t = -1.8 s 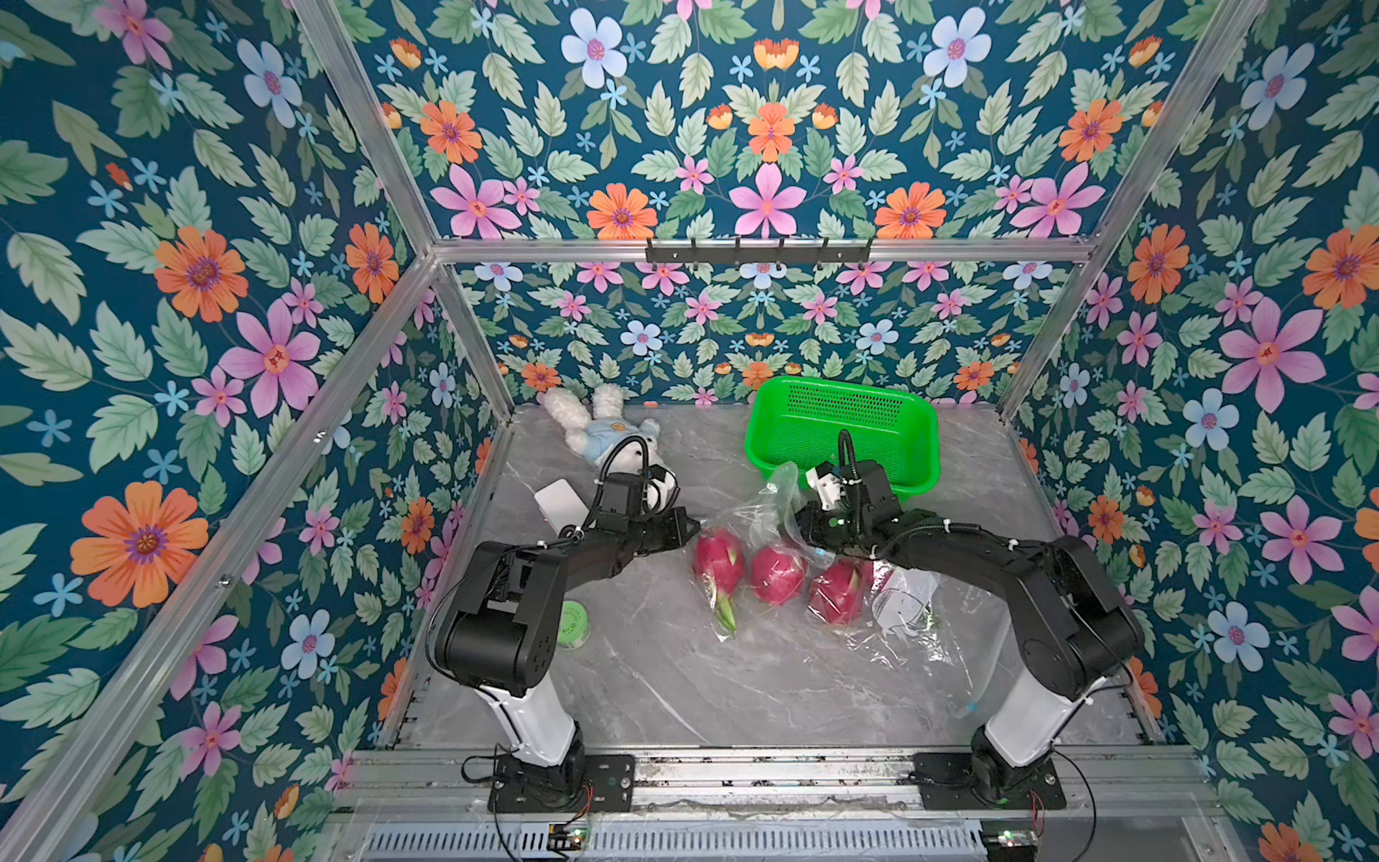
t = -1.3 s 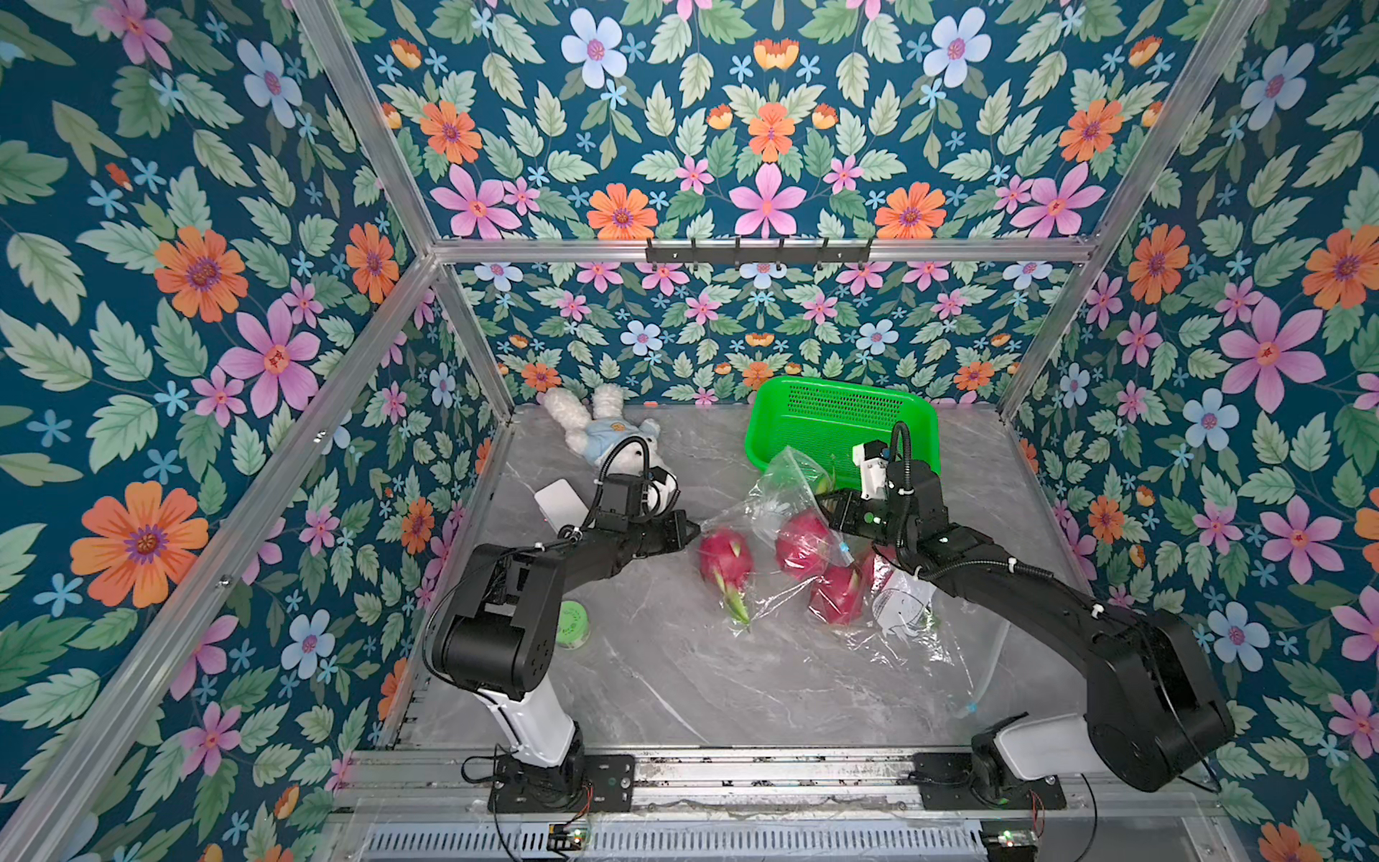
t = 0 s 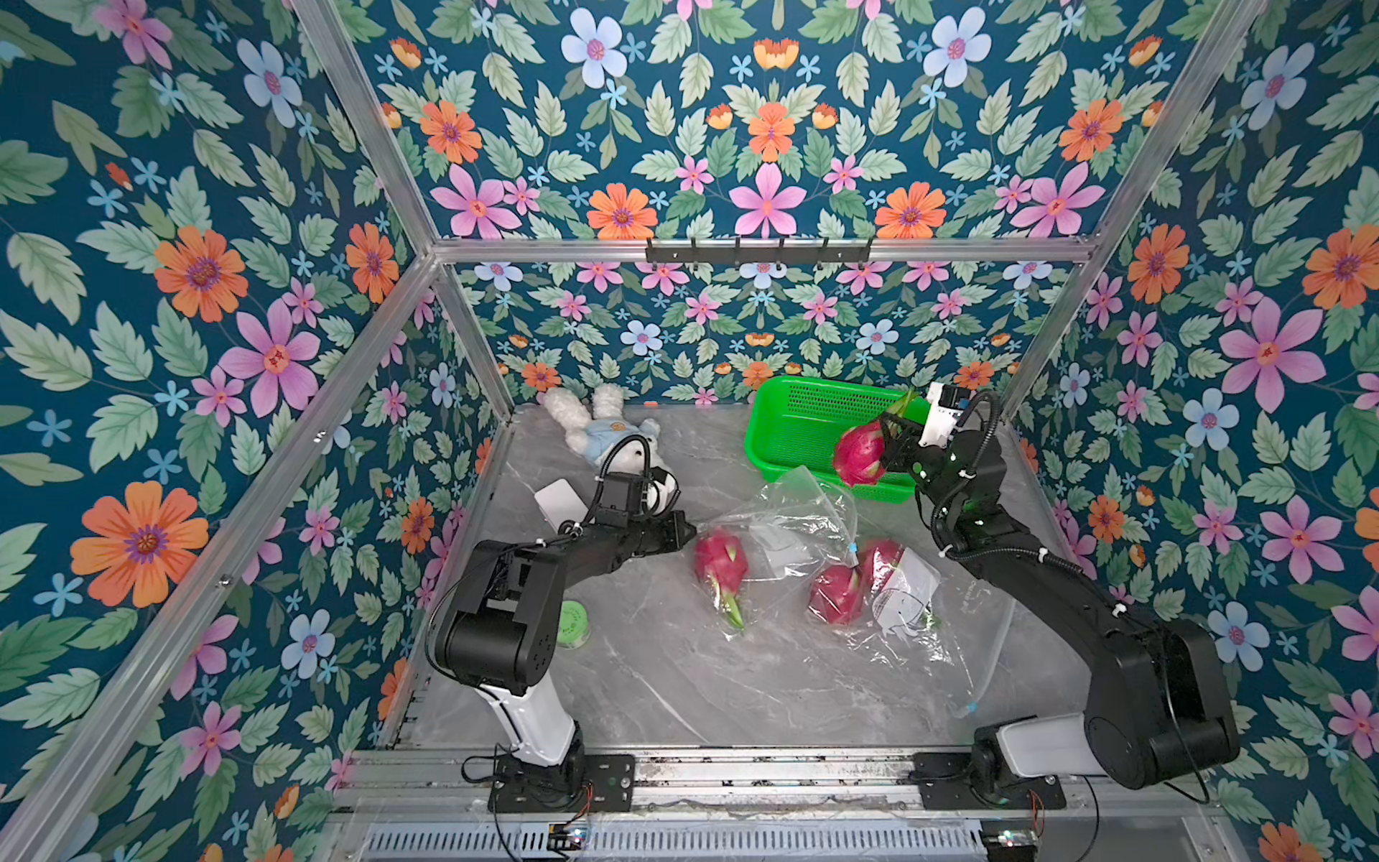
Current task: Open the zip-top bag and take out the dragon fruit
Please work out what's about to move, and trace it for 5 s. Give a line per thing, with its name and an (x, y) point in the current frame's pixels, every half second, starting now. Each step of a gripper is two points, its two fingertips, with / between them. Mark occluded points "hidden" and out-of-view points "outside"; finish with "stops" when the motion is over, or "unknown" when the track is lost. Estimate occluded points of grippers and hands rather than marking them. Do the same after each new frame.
pink dragon fruit: (864, 450) (888, 450) stops
clear zip-top bag: (776, 541) (771, 543) (771, 543) (771, 543) (764, 543) (758, 543) (754, 545) (750, 547) stops
robot's left gripper: (695, 532)/(695, 532) (691, 528)/(691, 528) (689, 529)/(689, 529) (687, 526)/(687, 526) (685, 520)/(685, 520) (665, 517)/(689, 514) (673, 568)/(692, 562) (695, 569)/(705, 566) (694, 565)/(697, 564) (696, 569)/(699, 568) (707, 572)/(710, 571)
robot's right gripper: (883, 416)/(886, 416) (905, 416)/(908, 416) (905, 434)/(922, 441) (908, 424)/(923, 430) (844, 489)/(844, 489) (795, 519)/(795, 519) (764, 545)/(764, 545) (747, 554)/(752, 557) (758, 555)/(761, 556) (730, 552)/(739, 557) (716, 566)/(731, 573)

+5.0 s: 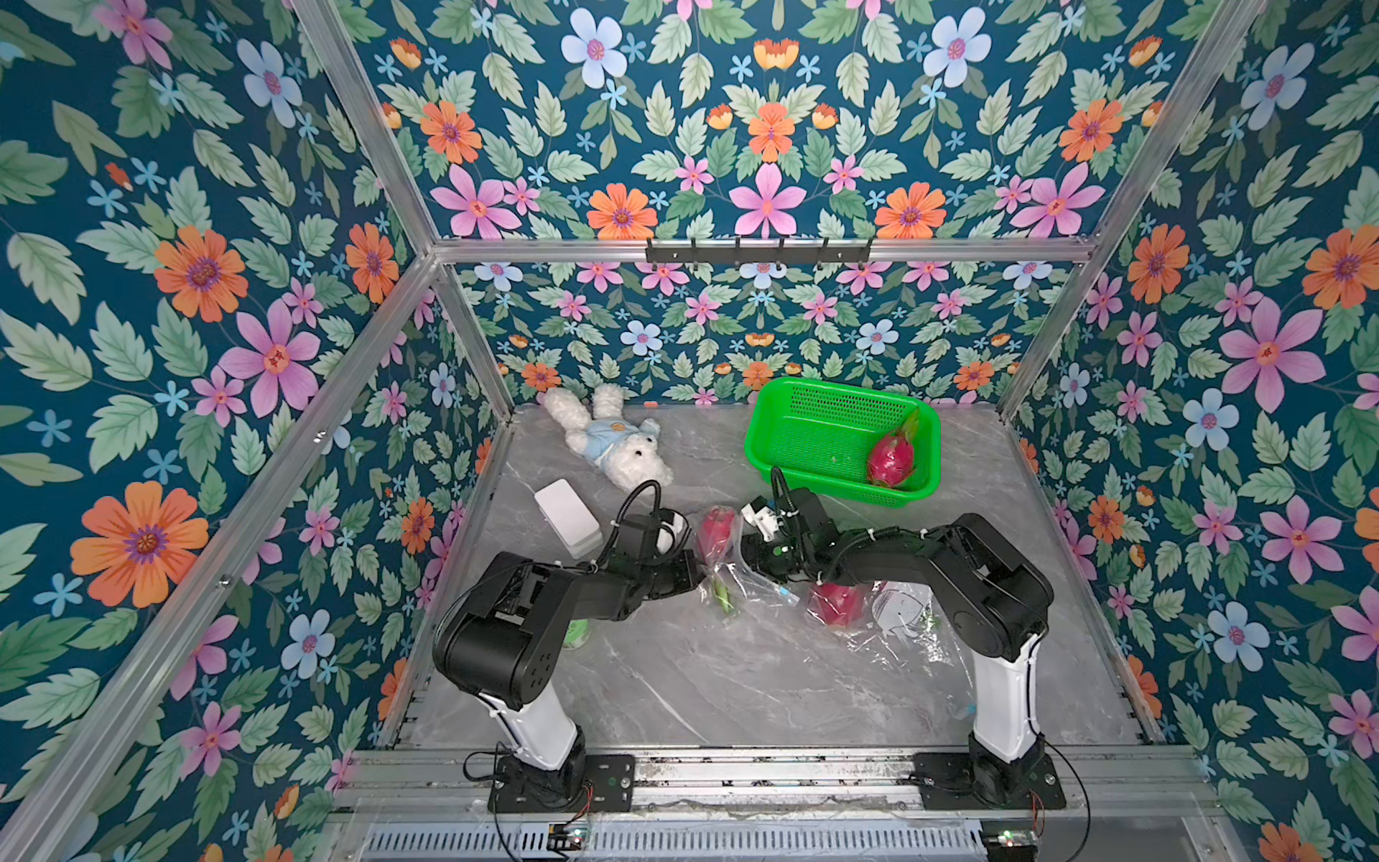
pink dragon fruit: (715, 541) (714, 534) (736, 525) (756, 511) (769, 495) (774, 478) (779, 474) (800, 467) (802, 493) (800, 513) (811, 518)
clear zip-top bag: (741, 554) (738, 551) (751, 545) (762, 534) (768, 520) (767, 506) (769, 501) (768, 483) (758, 490) (749, 477) (734, 476)
robot's left gripper: (707, 572)/(710, 571) (714, 571)/(716, 570) (716, 559)/(718, 558) (701, 536)/(702, 535) (695, 521)/(717, 517) (719, 534)/(732, 523) (740, 516)/(740, 516) (717, 505)/(717, 505) (697, 487)/(697, 487) (687, 444)/(687, 444) (663, 433)/(663, 433)
robot's right gripper: (715, 566)/(730, 573) (711, 565)/(727, 571) (731, 562)/(733, 563) (766, 539)/(769, 542) (771, 531)/(774, 533) (772, 511)/(774, 513) (776, 509)/(778, 511) (796, 498)/(799, 500) (801, 524)/(804, 526) (798, 547)/(801, 549) (808, 558)/(812, 560)

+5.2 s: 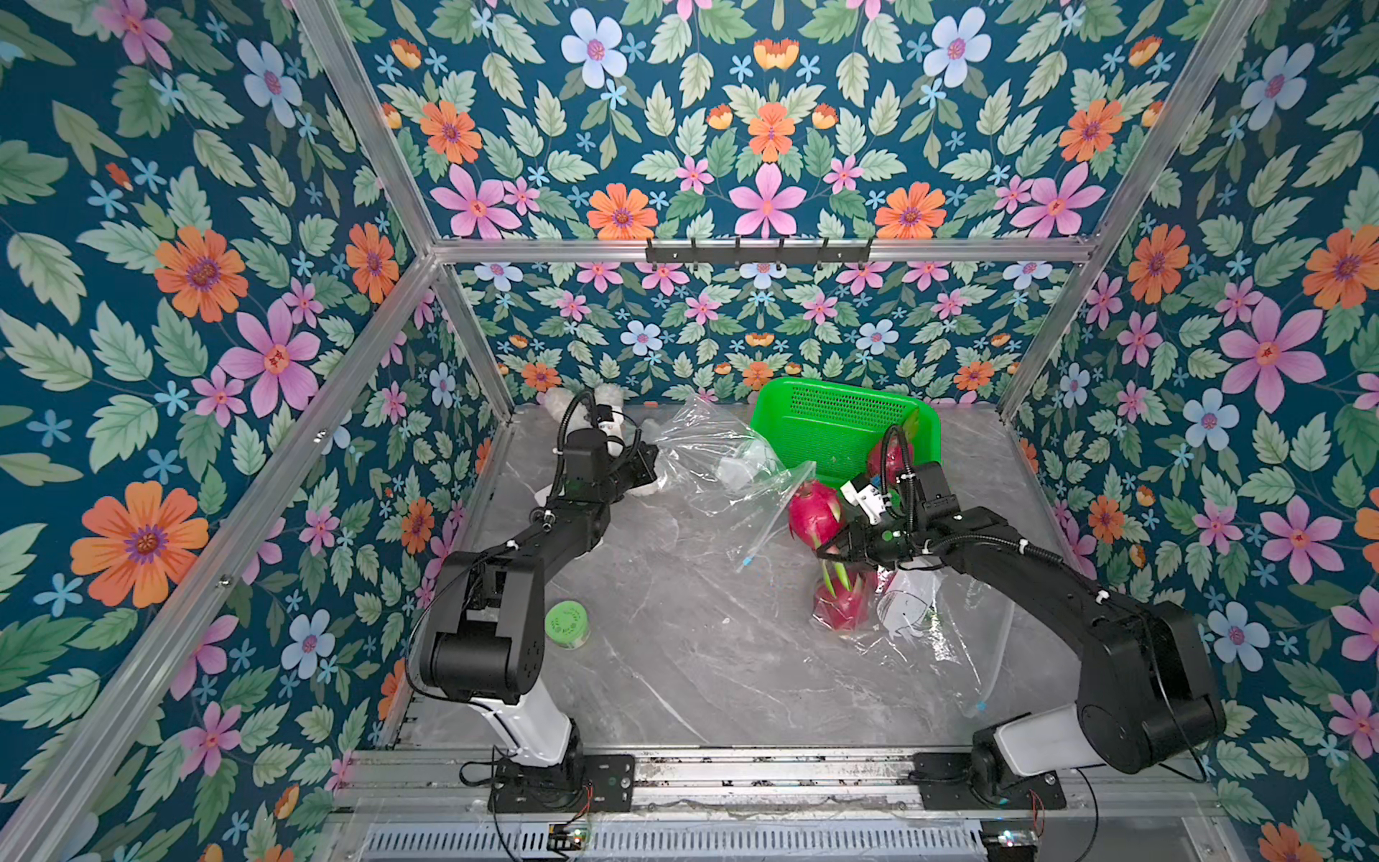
pink dragon fruit: (892, 457) (891, 458) (888, 461) (891, 463) (909, 470) stops
pink dragon fruit: (817, 517) (870, 463) (874, 422) (862, 433) (862, 445) stops
pink dragon fruit: (840, 597) (840, 597) (840, 597) (840, 597) (840, 597) (840, 597) (840, 597) (840, 597) (835, 594) (823, 587) (782, 561)
pink dragon fruit: (879, 565) (879, 565) (879, 565) (879, 565) (879, 565) (879, 565) (879, 565) (879, 565) (876, 564) (869, 561) (829, 540)
clear zip-top bag: (728, 478) (722, 512) (722, 531) (724, 540) (724, 538) (719, 512) (715, 475) (717, 461) stops
clear zip-top bag: (909, 612) (909, 612) (909, 612) (909, 612) (909, 612) (909, 612) (909, 612) (909, 612) (901, 611) (880, 607) (833, 579)
robot's left gripper: (656, 448)/(656, 448) (648, 490)/(648, 490) (651, 505)/(651, 505) (651, 508)/(651, 508) (651, 501)/(651, 501) (652, 472)/(652, 472) (662, 420)/(662, 420) (679, 415)/(686, 413) (646, 402)/(687, 397) (672, 456)/(712, 451) (664, 498)/(704, 492)
robot's right gripper: (818, 553)/(821, 554) (870, 494)/(874, 496) (865, 448)/(868, 451) (858, 463)/(862, 465) (861, 474)/(877, 482) (870, 446)/(891, 456) (879, 468)/(910, 480) (892, 475)/(924, 486) (897, 515)/(933, 534) (879, 597)/(912, 622) (802, 569)/(835, 586)

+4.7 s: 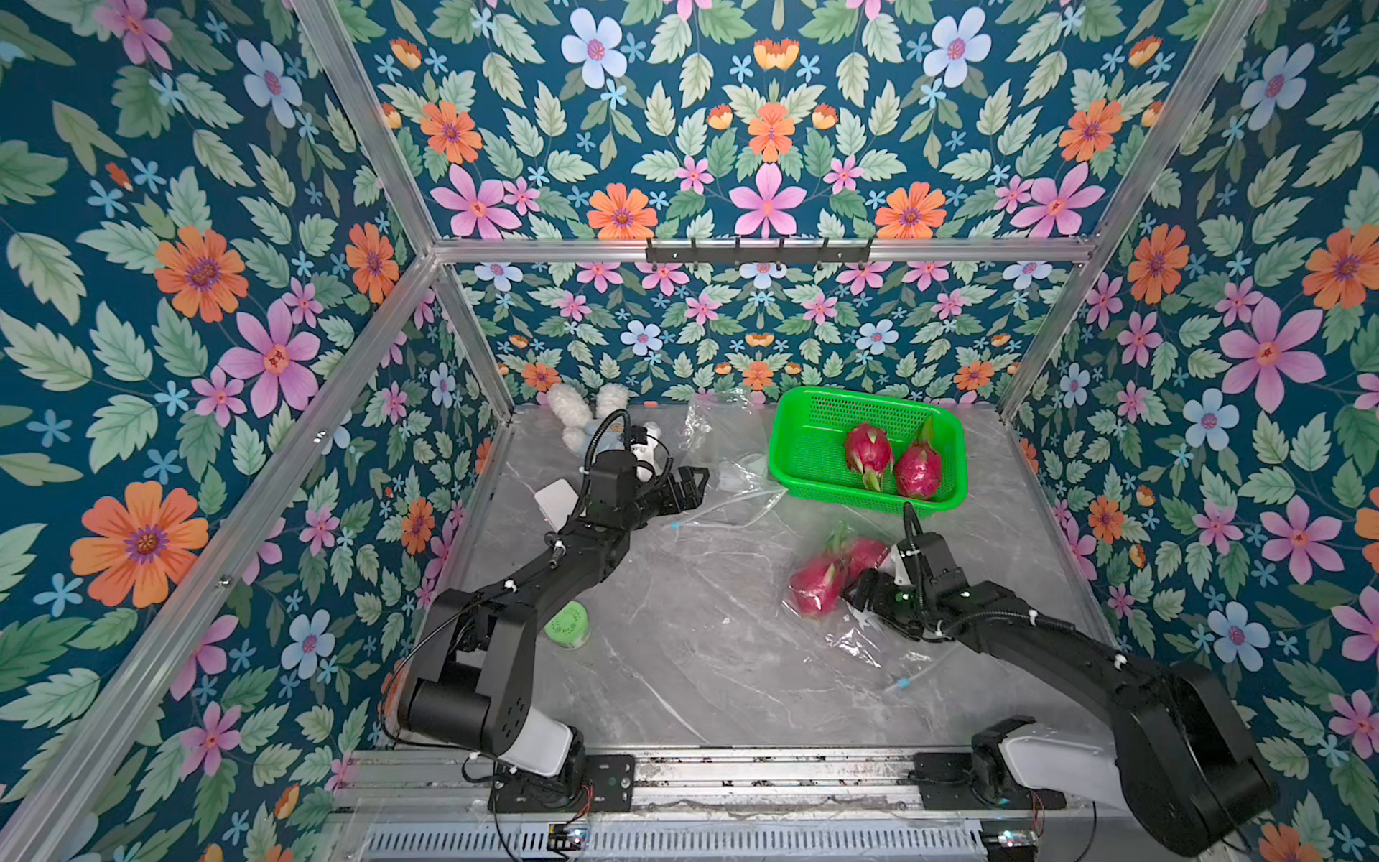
pink dragon fruit: (817, 584) (752, 540) (745, 533) stops
pink dragon fruit: (866, 560) (796, 522) (788, 514) stops
clear zip-top bag: (870, 606) (800, 556) (794, 550) (795, 550) (797, 546) (801, 540) (802, 539) (800, 539) (793, 534) stops
robot's left gripper: (668, 479)/(707, 473) (668, 523)/(708, 517) (678, 532)/(717, 534) (704, 540)/(741, 556) (734, 564)/(765, 591) (778, 562)/(806, 596) (804, 589)/(816, 609) (813, 591)/(813, 591) (810, 570)/(810, 571) (782, 543)/(783, 543) (790, 552)/(790, 552)
robot's right gripper: (843, 596)/(877, 616) (767, 544)/(797, 558) (795, 545)/(827, 551) (826, 608)/(850, 623) (829, 599)/(829, 599) (840, 571)/(841, 571) (838, 567)/(839, 567) (839, 568)/(840, 568) (829, 541)/(840, 552) (828, 533)/(843, 530) (798, 518)/(806, 506)

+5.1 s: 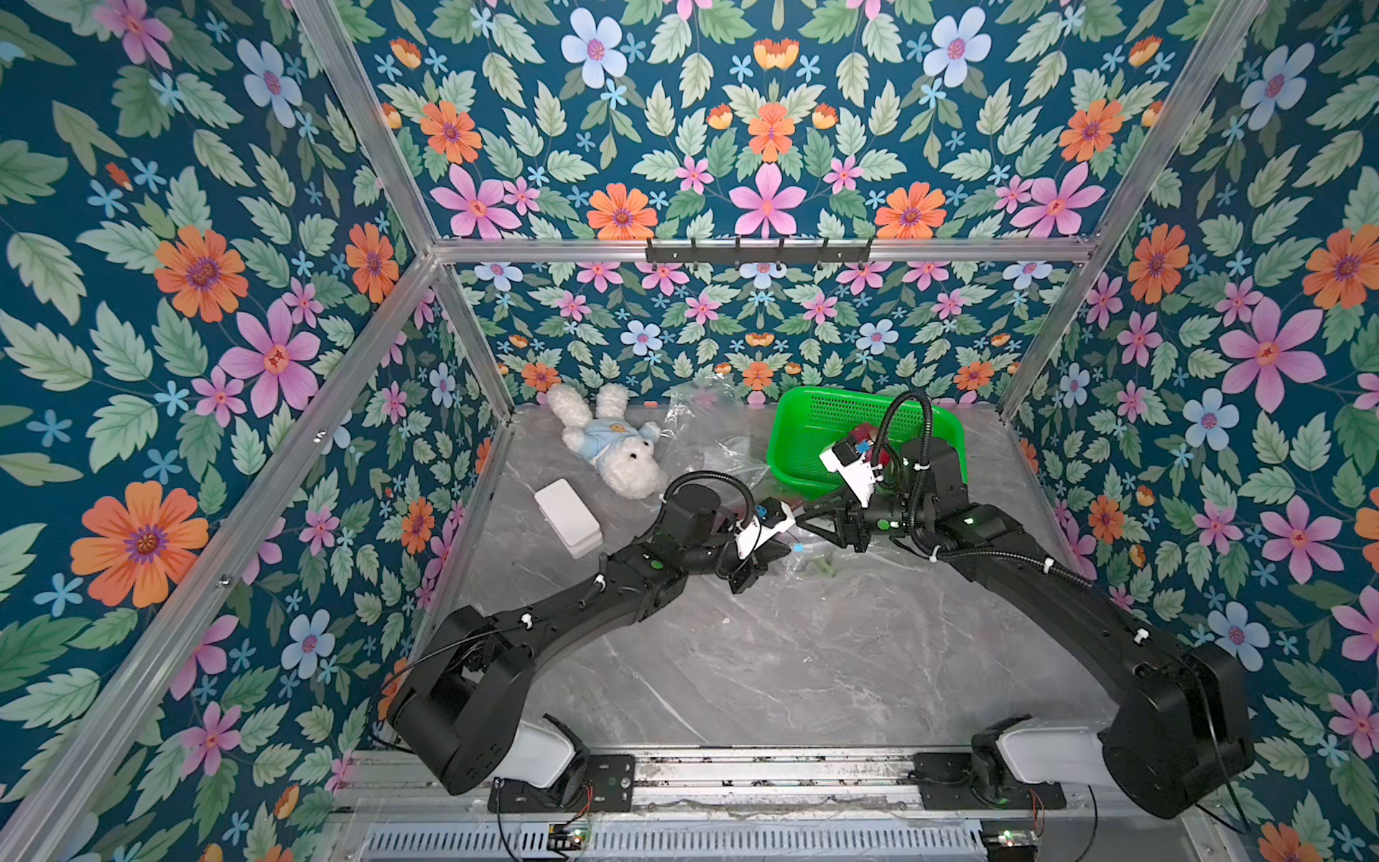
pink dragon fruit: (745, 530) (745, 530) (745, 530) (745, 530) (745, 528) (741, 526) (739, 526) (739, 526) (737, 526) (735, 526) (717, 515)
clear zip-top bag: (784, 534) (784, 534) (784, 534) (784, 534) (782, 537) (774, 541) (765, 539) (766, 540) (771, 549) (771, 550) (756, 547)
robot's left gripper: (789, 551)/(789, 551) (786, 545)/(786, 545) (786, 544)/(786, 544) (786, 541)/(786, 541) (773, 522)/(773, 522) (732, 500)/(732, 500) (718, 489)/(718, 489) (723, 493)/(723, 493) (736, 524)/(736, 524) (739, 521)/(739, 521) (699, 507)/(728, 523)
robot's right gripper: (796, 520)/(803, 509) (790, 539)/(793, 530) (788, 544)/(792, 534) (792, 542)/(792, 541) (796, 541)/(796, 540) (809, 566)/(809, 565) (821, 586)/(822, 585) (822, 586)/(828, 582) (788, 551)/(802, 543) (751, 561)/(760, 557) (739, 542)/(739, 542)

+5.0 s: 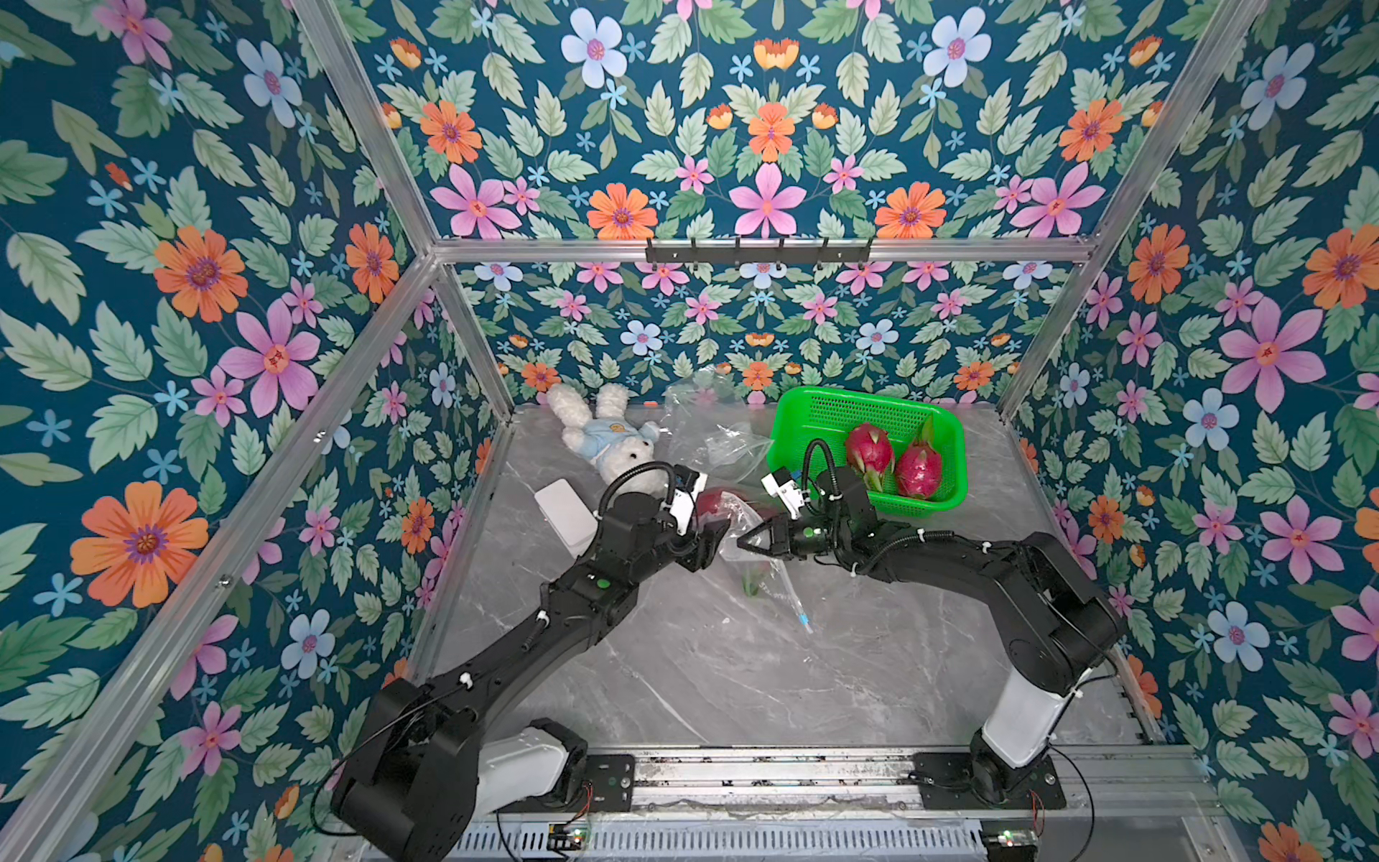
pink dragon fruit: (717, 515) (720, 515) (725, 517) (726, 517) (726, 517) (726, 518) (725, 520) (728, 521) (747, 556) (762, 569) (761, 569)
robot's left gripper: (699, 507)/(728, 523) (720, 531)/(743, 542) (740, 531)/(740, 532) (739, 536)/(739, 536) (728, 539)/(728, 539) (735, 535)/(735, 535) (741, 524)/(741, 524) (738, 508)/(738, 508) (747, 484)/(747, 484) (757, 484)/(757, 484) (758, 489)/(758, 489)
robot's right gripper: (739, 542)/(739, 542) (743, 534)/(743, 534) (761, 522)/(768, 524) (771, 527)/(772, 527) (805, 523)/(805, 523) (807, 523)/(813, 523) (785, 523)/(785, 523) (759, 536)/(759, 536) (783, 556)/(783, 556) (791, 541)/(797, 542) (782, 552)/(801, 552)

